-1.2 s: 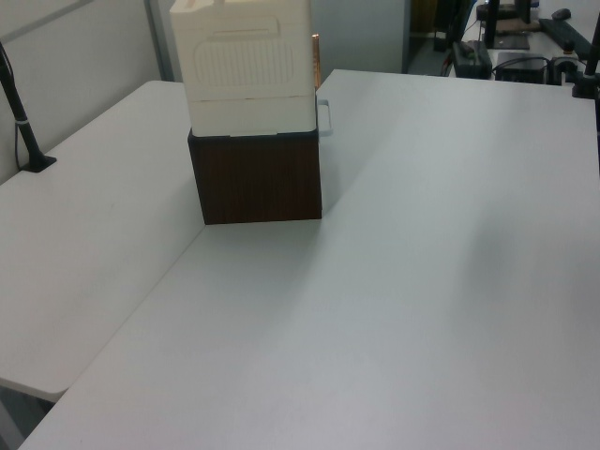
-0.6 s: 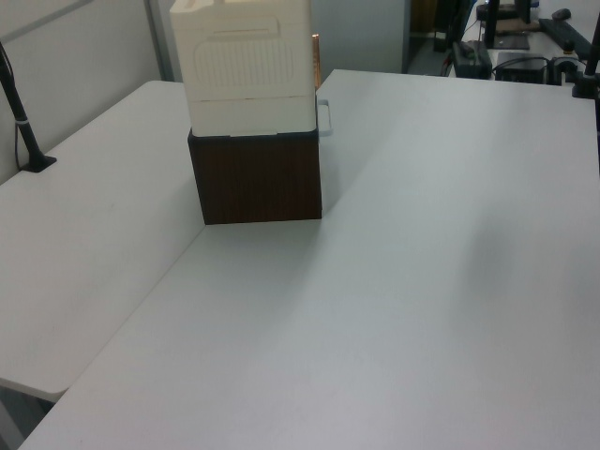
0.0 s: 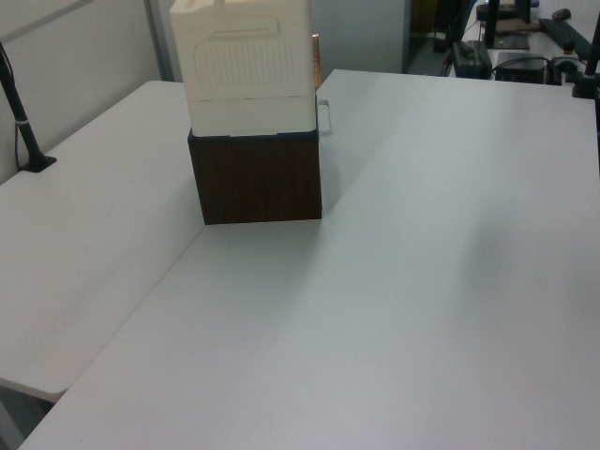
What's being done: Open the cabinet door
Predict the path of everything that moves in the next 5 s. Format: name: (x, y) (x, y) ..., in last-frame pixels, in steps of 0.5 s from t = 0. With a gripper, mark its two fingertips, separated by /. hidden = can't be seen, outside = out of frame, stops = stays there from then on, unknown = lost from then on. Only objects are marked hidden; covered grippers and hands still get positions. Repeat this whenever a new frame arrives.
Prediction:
gripper: (454, 37)/(441, 52) (454, 38)/(441, 53) (449, 38)/(445, 50) (430, 29)/(425, 41) (404, 29)/(398, 43) (377, 28)/(373, 37) (345, 34)/(341, 41) (331, 36)/(327, 41) (322, 42)/(319, 48) (319, 43)/(316, 48) (317, 44)/(316, 46)

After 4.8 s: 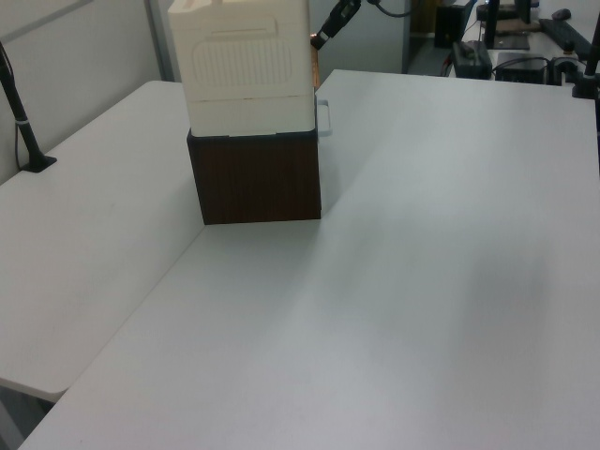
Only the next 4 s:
cream cabinet door with copper handle: (312, 43) (312, 43) (316, 43) (327, 41) (341, 38) (361, 31) (369, 24) (365, 19) (362, 17)
gripper: (318, 44)/(316, 47) (317, 44)/(316, 47) (319, 44)/(318, 46) (345, 39)/(344, 41) (378, 30)/(373, 36) (422, 13)/(409, 20) outside/(450, 1) outside (464, 2)/(448, 14)

